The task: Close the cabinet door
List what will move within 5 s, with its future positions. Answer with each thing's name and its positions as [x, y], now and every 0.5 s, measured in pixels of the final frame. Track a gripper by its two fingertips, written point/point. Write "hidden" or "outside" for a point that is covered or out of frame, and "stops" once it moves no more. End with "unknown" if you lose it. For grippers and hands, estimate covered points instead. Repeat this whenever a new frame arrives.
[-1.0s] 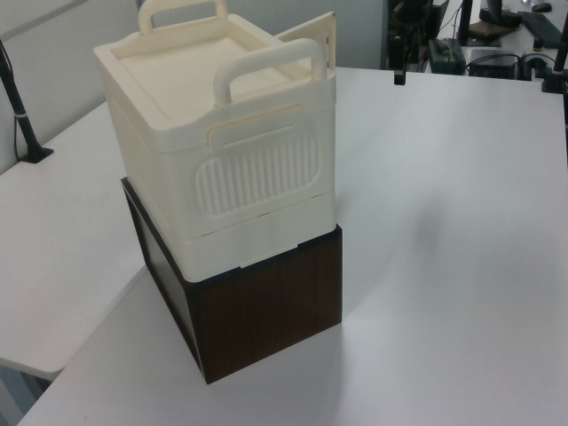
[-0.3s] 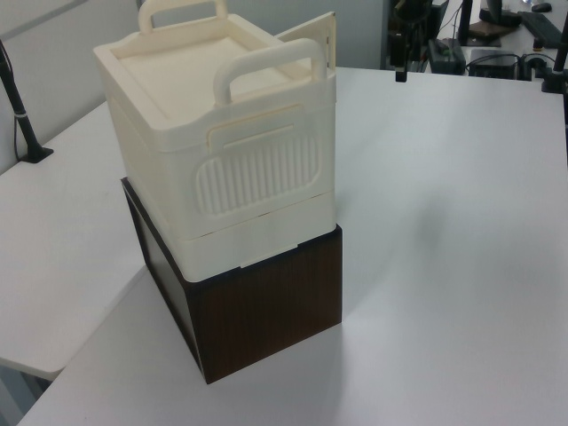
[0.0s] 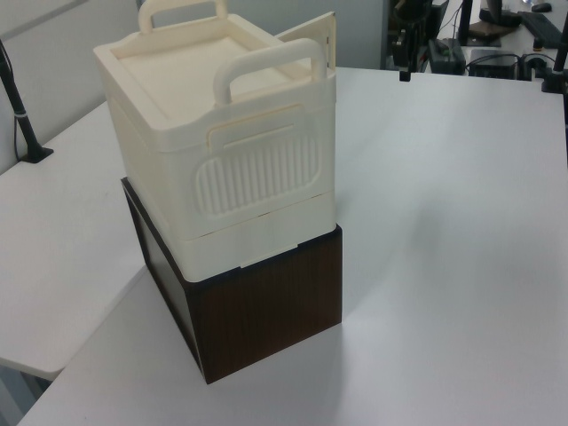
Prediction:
cream plastic cabinet door: [297, 74] [297, 74] [297, 74] [297, 74] [297, 74] [297, 74] [317, 78] [325, 88] [318, 103] [305, 111] [298, 113]
gripper: [413, 70]/[406, 80] [404, 73]/[404, 73] [374, 38]/[374, 38] outside outside [307, 12]/[307, 12] [328, 35]/[328, 35] [344, 46]/[343, 47] [345, 71]/[345, 72] [336, 74]/[336, 75] [321, 89]/[322, 90]

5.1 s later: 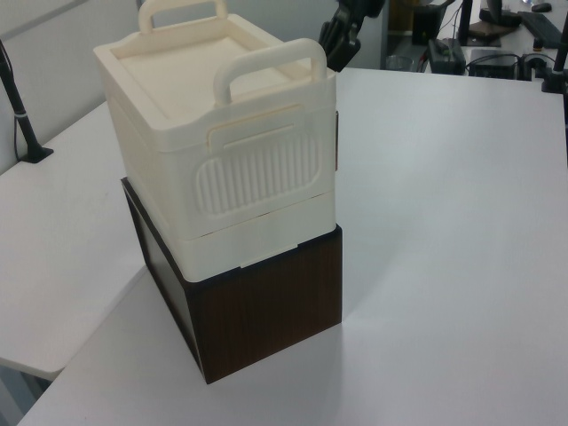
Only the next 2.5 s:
gripper: [315, 92]/[316, 93] [302, 100]/[303, 101] [323, 93]/[323, 95] [393, 63]/[393, 65] [415, 61]/[413, 68] [421, 48]/[412, 67]

